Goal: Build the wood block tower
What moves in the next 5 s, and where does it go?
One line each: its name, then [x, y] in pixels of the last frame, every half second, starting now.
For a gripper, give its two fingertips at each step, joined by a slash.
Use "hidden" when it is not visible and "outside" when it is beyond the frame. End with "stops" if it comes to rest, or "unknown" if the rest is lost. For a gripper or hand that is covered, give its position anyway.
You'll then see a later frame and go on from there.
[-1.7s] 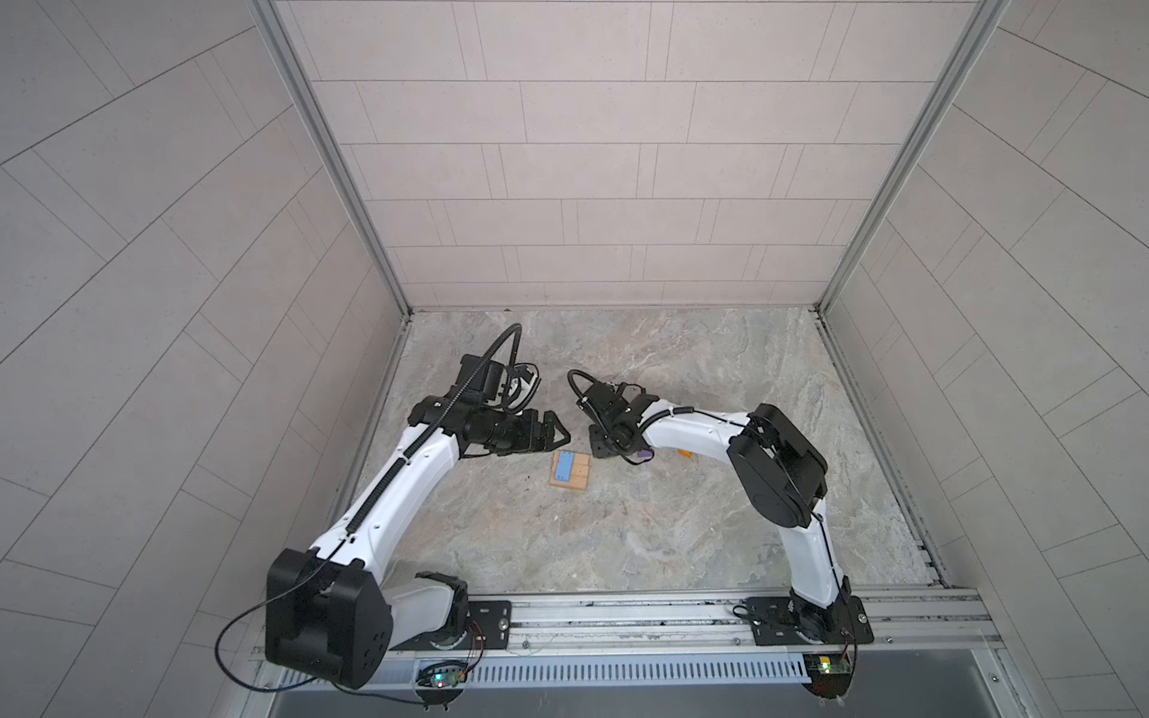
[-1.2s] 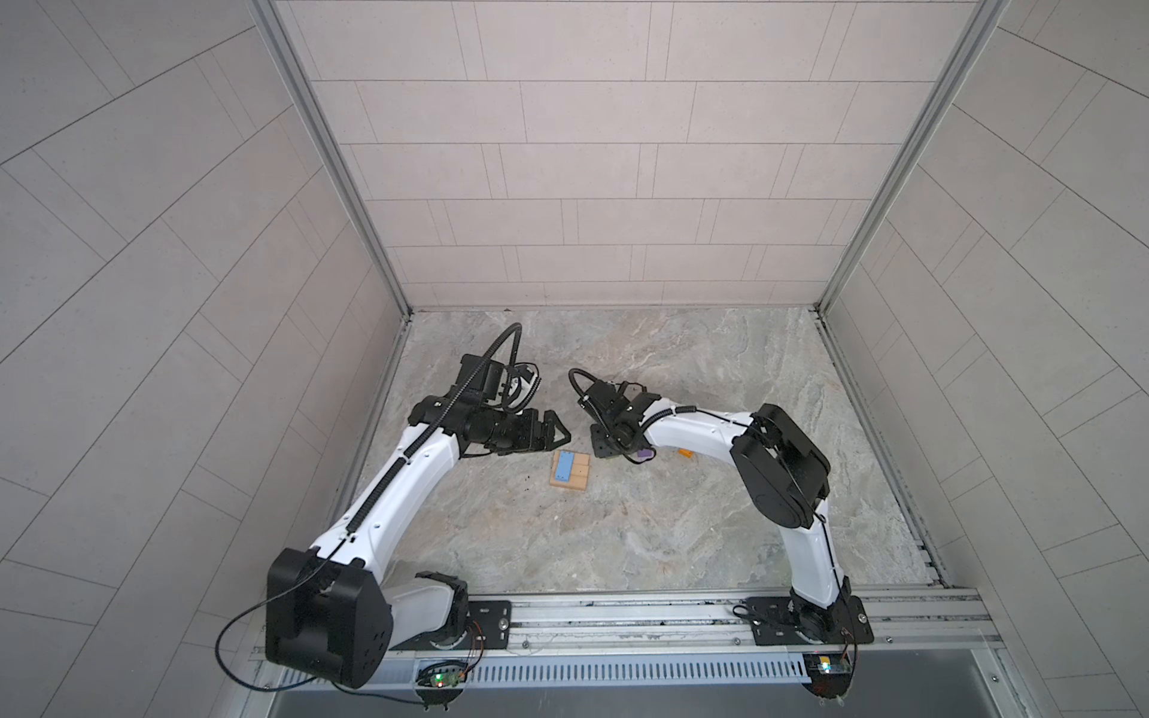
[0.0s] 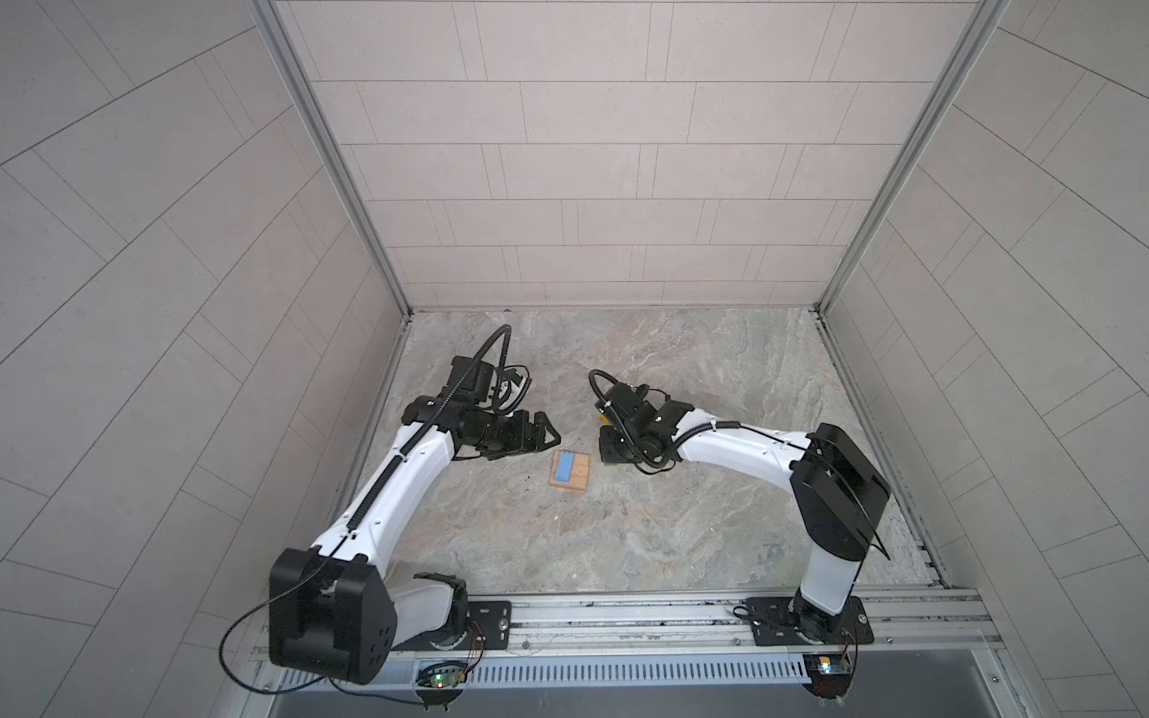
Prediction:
right gripper: [605, 463]/[603, 431] [591, 470]/[594, 439] [578, 476]/[585, 447] [577, 479]/[584, 450] [576, 479]/[583, 451] [576, 479]/[583, 451] [577, 479]/[584, 450] [581, 477]/[588, 446] [597, 459]/[595, 439] [602, 458]/[599, 443] [602, 462]/[598, 450]

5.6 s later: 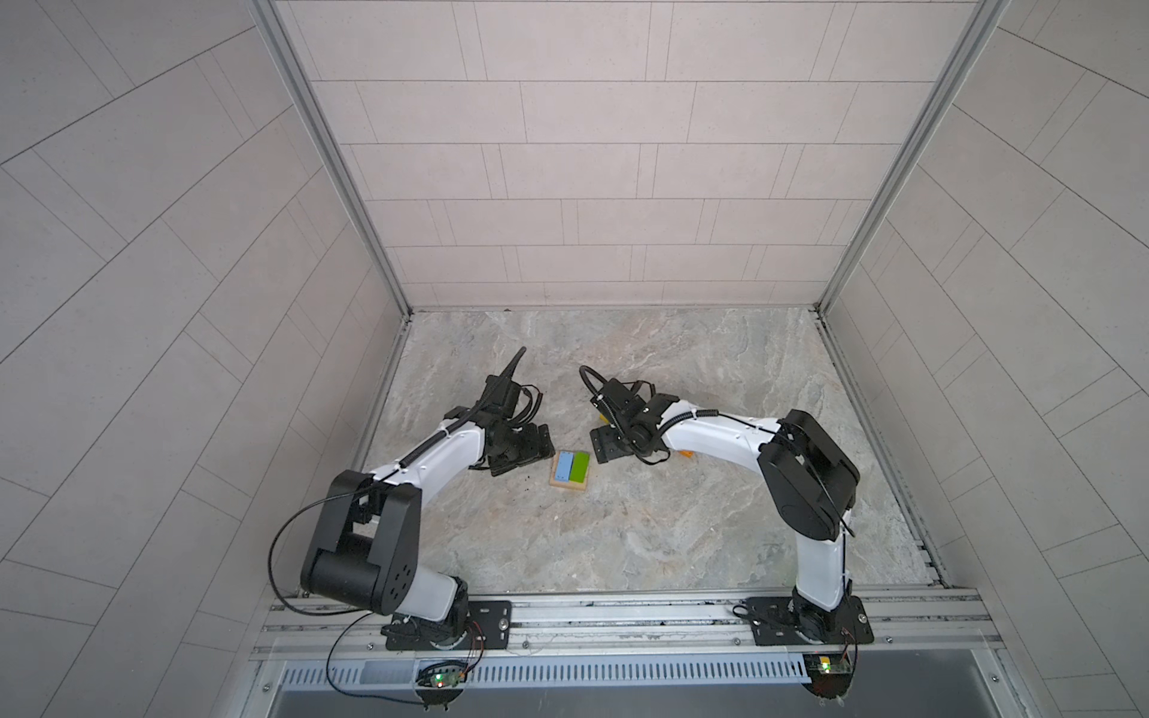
right gripper: [598, 463]/[594, 452] [596, 463]/[592, 452] [594, 464]/[591, 454] [593, 465]/[589, 456] [591, 465]/[589, 456] [592, 466]/[589, 457] [600, 475]/[596, 466] [598, 481]/[594, 472] [593, 485]/[589, 476] [590, 486]/[586, 477] [595, 474]/[591, 465]

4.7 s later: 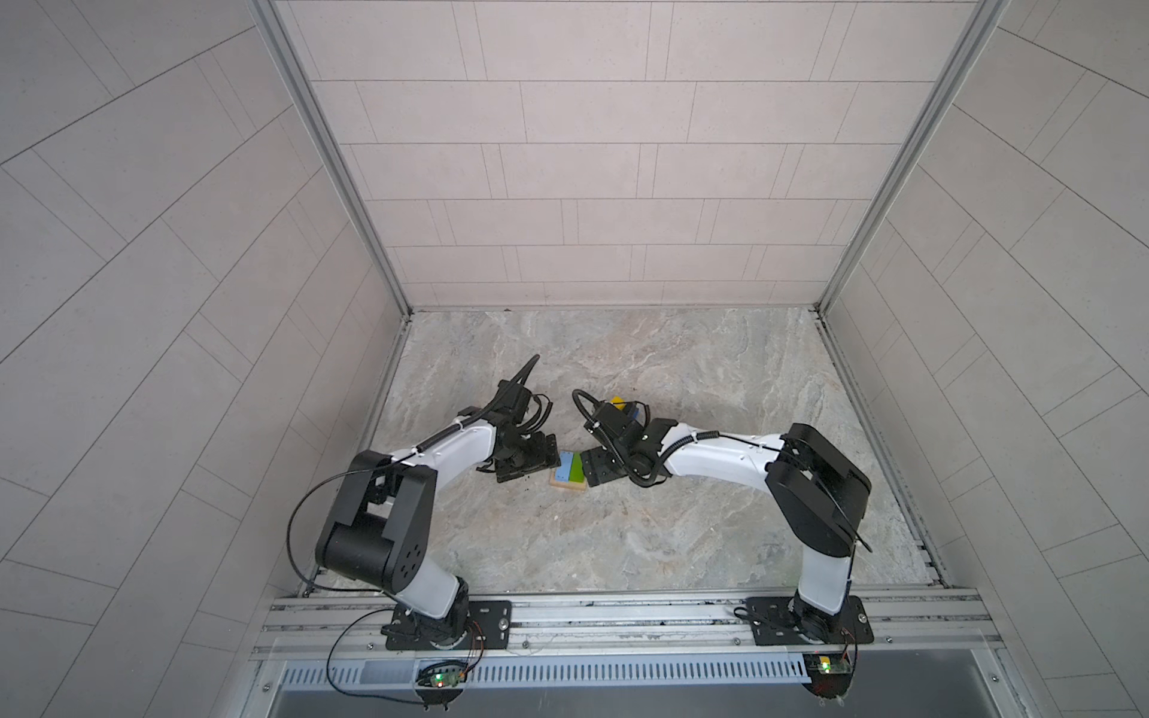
right gripper: [589, 485]/[585, 476] [600, 465]/[596, 456] [594, 460]/[590, 451] [592, 461]/[590, 452] [591, 461]/[589, 452] [591, 464]/[589, 455] [591, 465]/[589, 456] [591, 465]/[589, 456] [598, 473]/[594, 464] [594, 483]/[590, 474] [591, 486]/[587, 477]

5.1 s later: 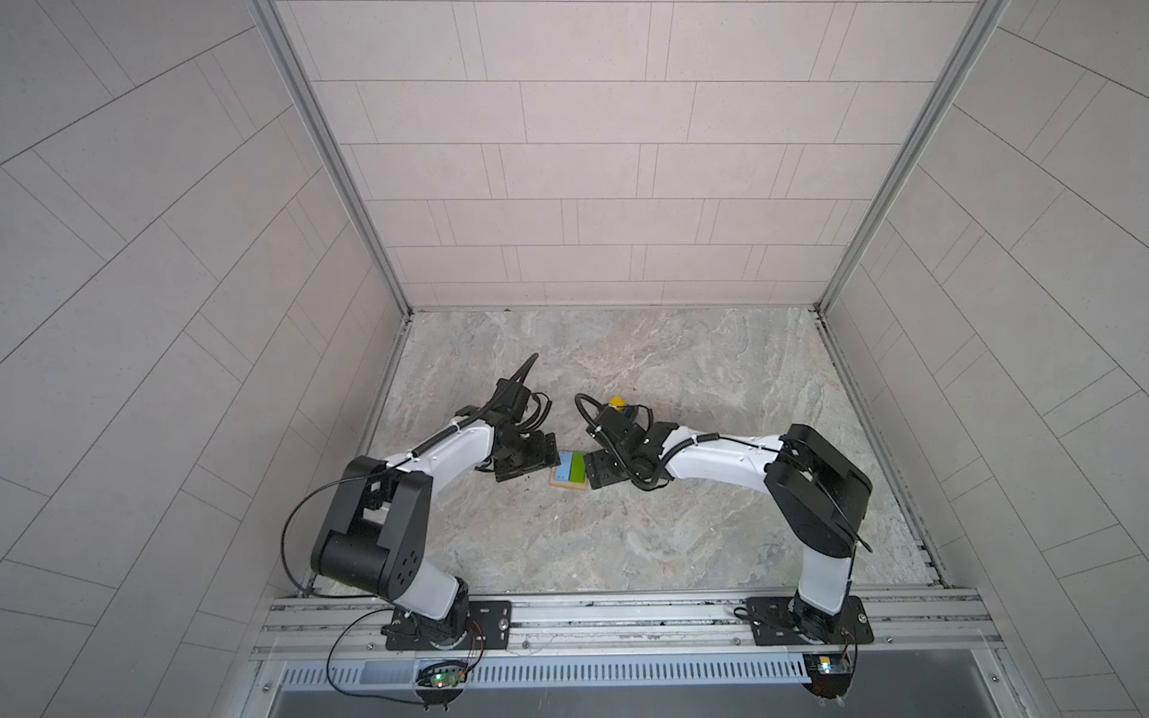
left gripper: [558, 465]/[558, 460] [558, 465]/[558, 460] [558, 465]/[558, 460] [554, 465]/[554, 460] [558, 450]/[558, 443] [570, 438]/[572, 430] [587, 426]/[590, 416] [590, 413]/[619, 390] [590, 409]/[636, 376] [592, 416]/[636, 379] [596, 425]/[636, 390]
right gripper: [591, 486]/[587, 477] [590, 486]/[586, 477] [591, 484]/[588, 475] [604, 470]/[601, 460] [626, 450]/[623, 433] [641, 433]/[633, 412] [651, 428]/[644, 408] [670, 439]/[664, 419] [684, 448]/[678, 427] [691, 449]/[686, 427] [695, 451]/[689, 429]

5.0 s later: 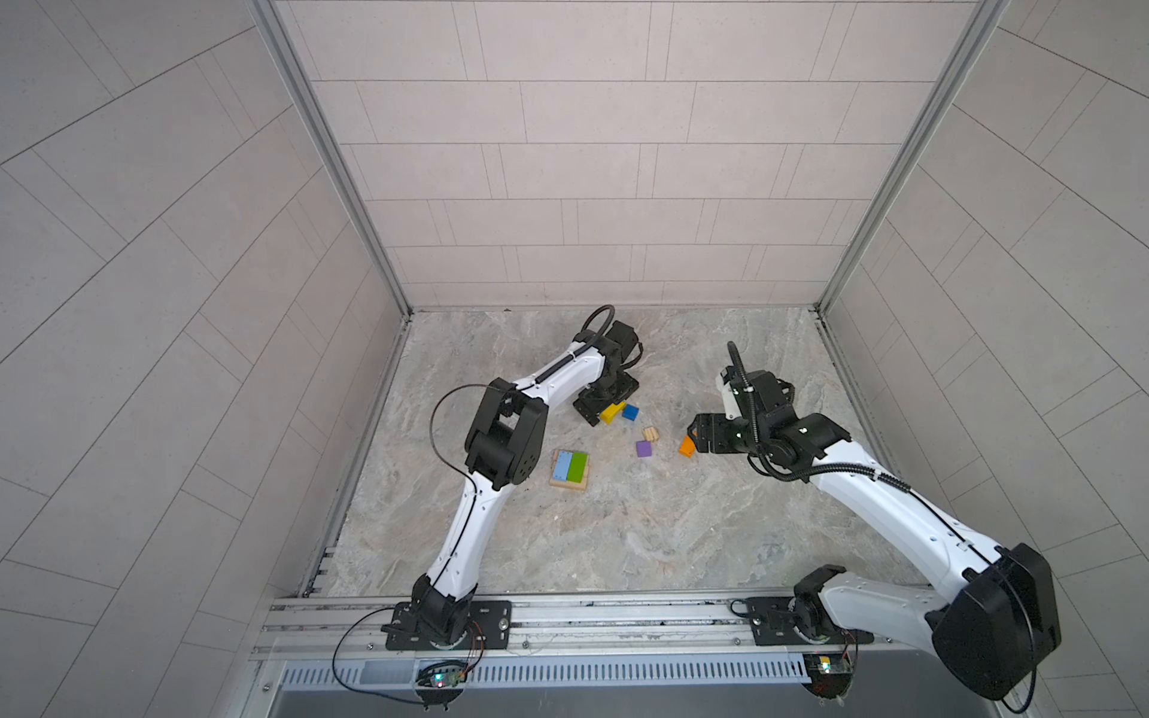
yellow block: [612, 409] [612, 409] [612, 409] [603, 403] [594, 397] [566, 429] [561, 449] [566, 451] [568, 457] stops
left gripper: [596, 425]/[636, 390] [598, 423]/[633, 394] [600, 420]/[627, 398] [588, 411]/[619, 396] [576, 402]/[612, 393] [548, 432]/[584, 429] [543, 449]/[579, 451] [548, 451]/[583, 453] [550, 457]/[585, 463] stops

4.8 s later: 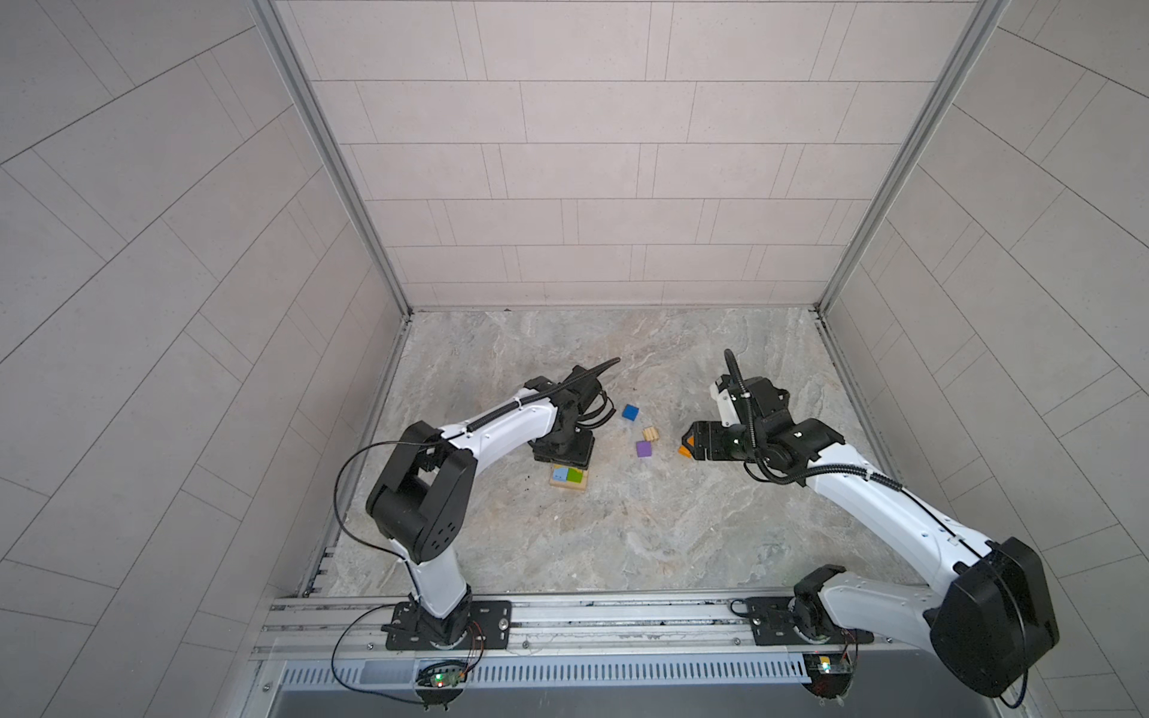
right gripper: [691, 458]/[684, 436] [691, 458]/[684, 436] [691, 458]/[684, 436] [691, 458]/[684, 436] [692, 460]/[687, 434] [692, 463]/[691, 431] [689, 460]/[688, 429] [686, 458]/[686, 428] [682, 460]/[682, 431] [672, 490]/[664, 463] [664, 518]/[650, 491]

